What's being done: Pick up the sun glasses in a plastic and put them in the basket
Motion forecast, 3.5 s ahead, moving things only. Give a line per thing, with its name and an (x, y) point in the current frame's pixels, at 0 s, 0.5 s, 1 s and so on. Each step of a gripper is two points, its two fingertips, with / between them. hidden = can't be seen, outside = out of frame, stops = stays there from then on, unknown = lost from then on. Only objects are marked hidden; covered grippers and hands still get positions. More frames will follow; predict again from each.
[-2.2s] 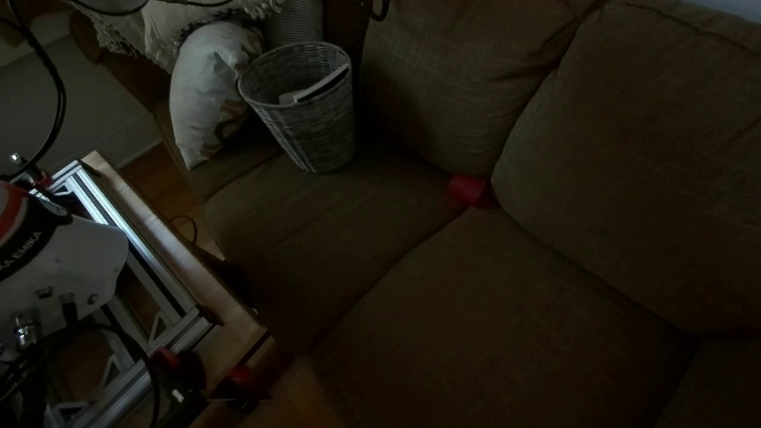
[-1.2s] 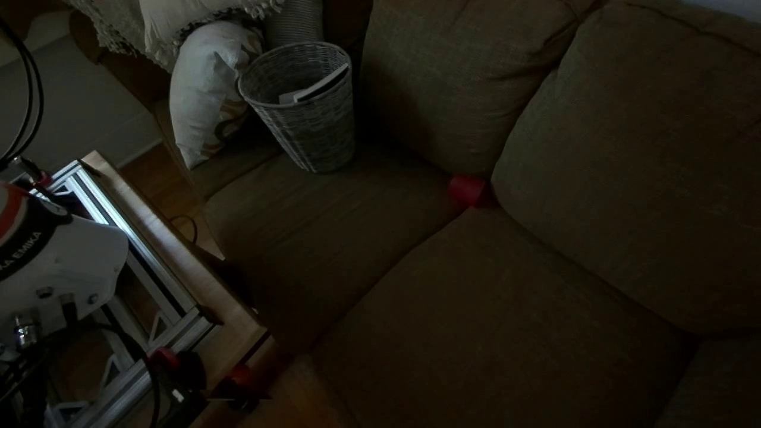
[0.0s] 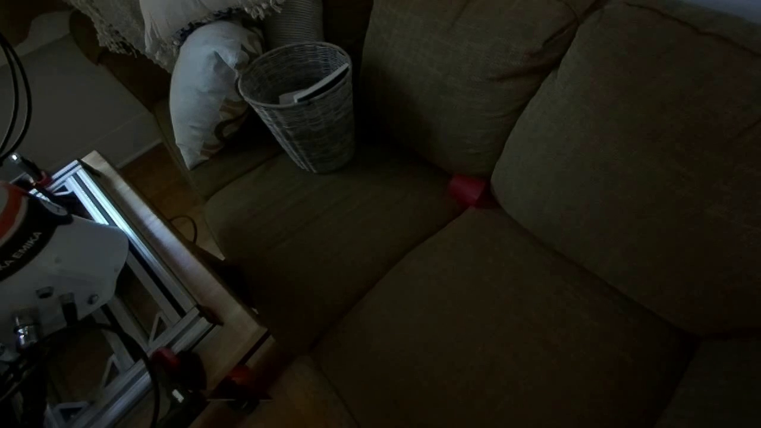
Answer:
black robot gripper: outside outside outside outside outside outside (245, 26)/(253, 23) (286, 32)/(294, 27)

